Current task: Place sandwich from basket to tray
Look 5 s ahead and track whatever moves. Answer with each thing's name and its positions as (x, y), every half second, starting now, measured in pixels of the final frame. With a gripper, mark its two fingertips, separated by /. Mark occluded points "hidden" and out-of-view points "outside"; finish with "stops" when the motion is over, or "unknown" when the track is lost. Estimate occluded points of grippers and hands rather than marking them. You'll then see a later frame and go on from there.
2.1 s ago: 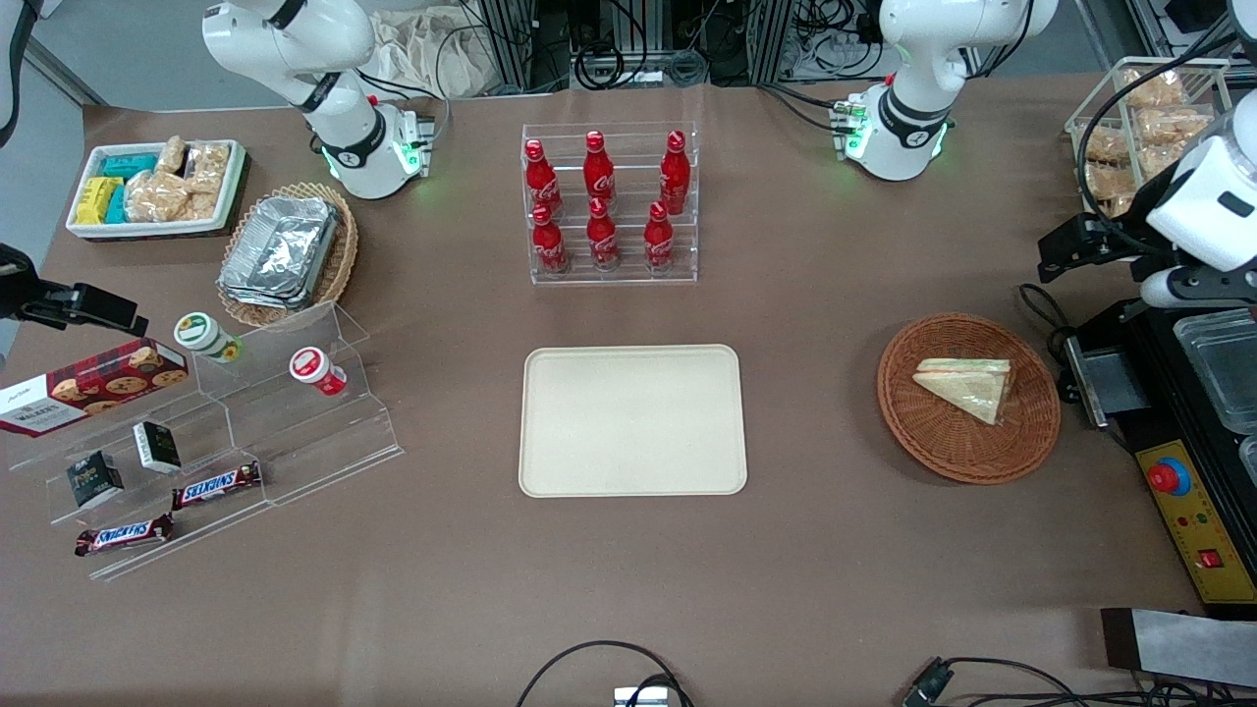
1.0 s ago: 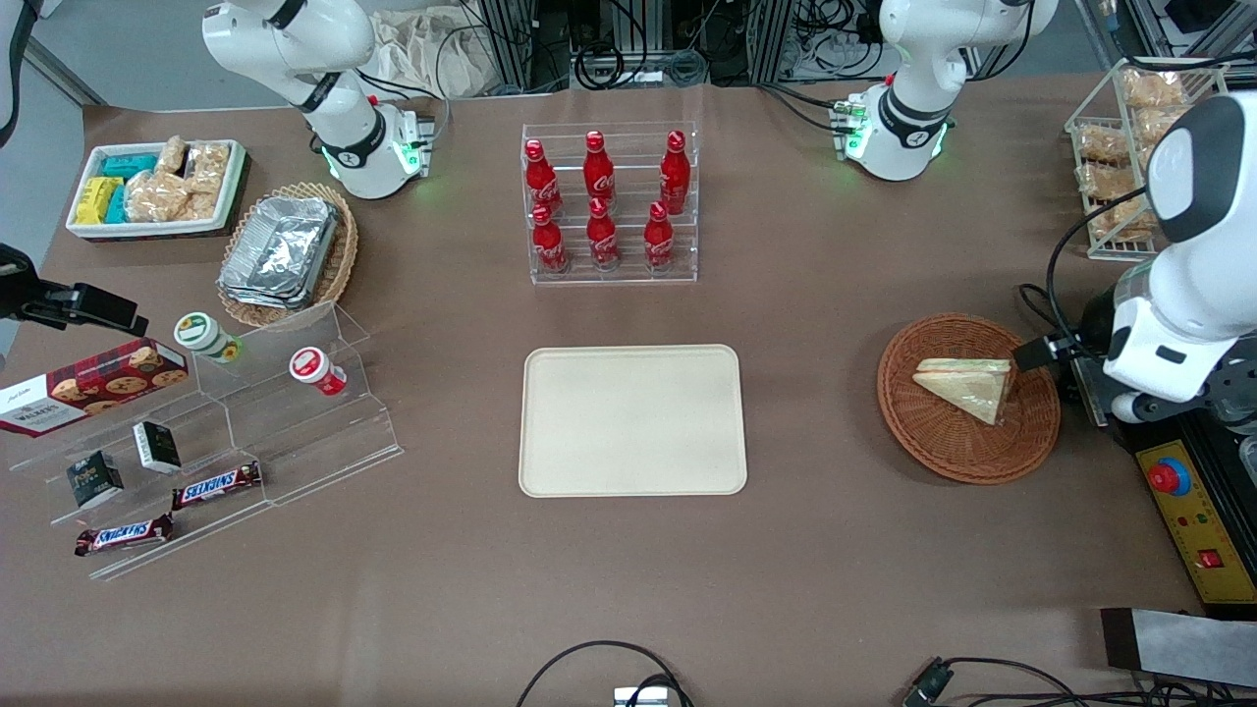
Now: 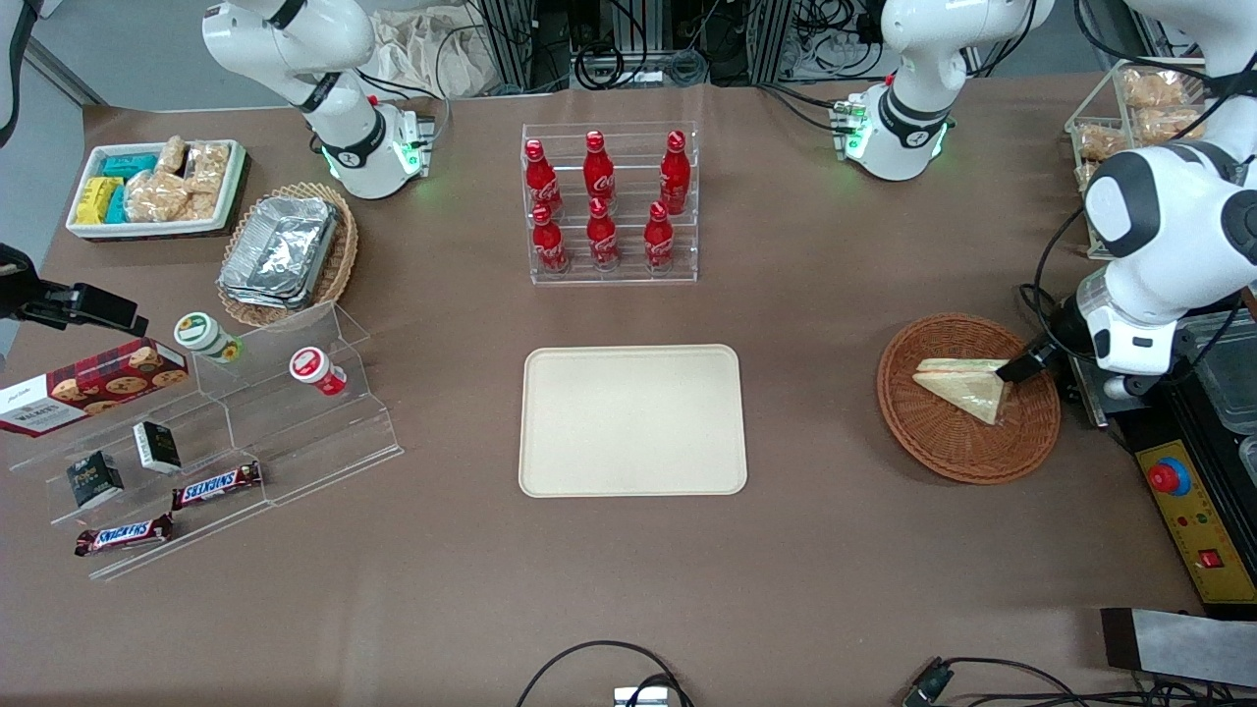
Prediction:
wrapped triangular sandwich: (968, 385) (968, 385) (968, 385) (968, 385) (967, 386) (977, 380) (991, 370) (967, 361) (896, 352) (828, 349) (778, 364)
gripper: (1002, 376)/(1039, 342) (995, 385)/(1022, 349) (989, 394)/(1013, 358) (984, 403)/(1005, 366) (981, 402)/(998, 369) (983, 395)/(990, 382) (998, 383)/(1004, 375) (994, 369)/(1004, 363) (897, 349)/(907, 348) (832, 335)/(843, 335) (780, 357)/(791, 357)

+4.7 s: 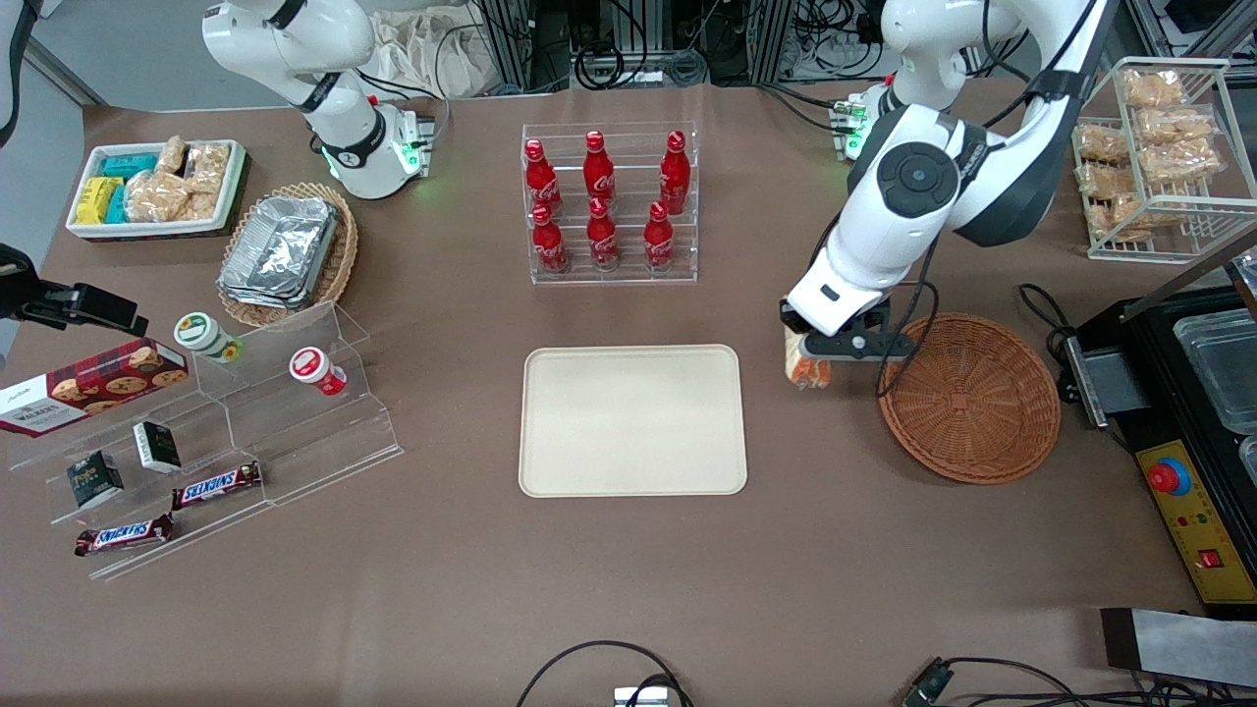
wrapped triangular sandwich: (807, 350) (762, 371) (721, 391) hidden hidden hidden hidden (701, 397) stops
gripper: (810, 340)/(820, 340) (761, 364)/(771, 364) (717, 388)/(727, 388) (699, 396)/(709, 396) (691, 401)/(703, 401) (681, 404)/(716, 404) (684, 421)/(738, 416) (721, 442)/(781, 427) (799, 459)/(862, 432) (866, 444)/(934, 420) (917, 431)/(988, 412)

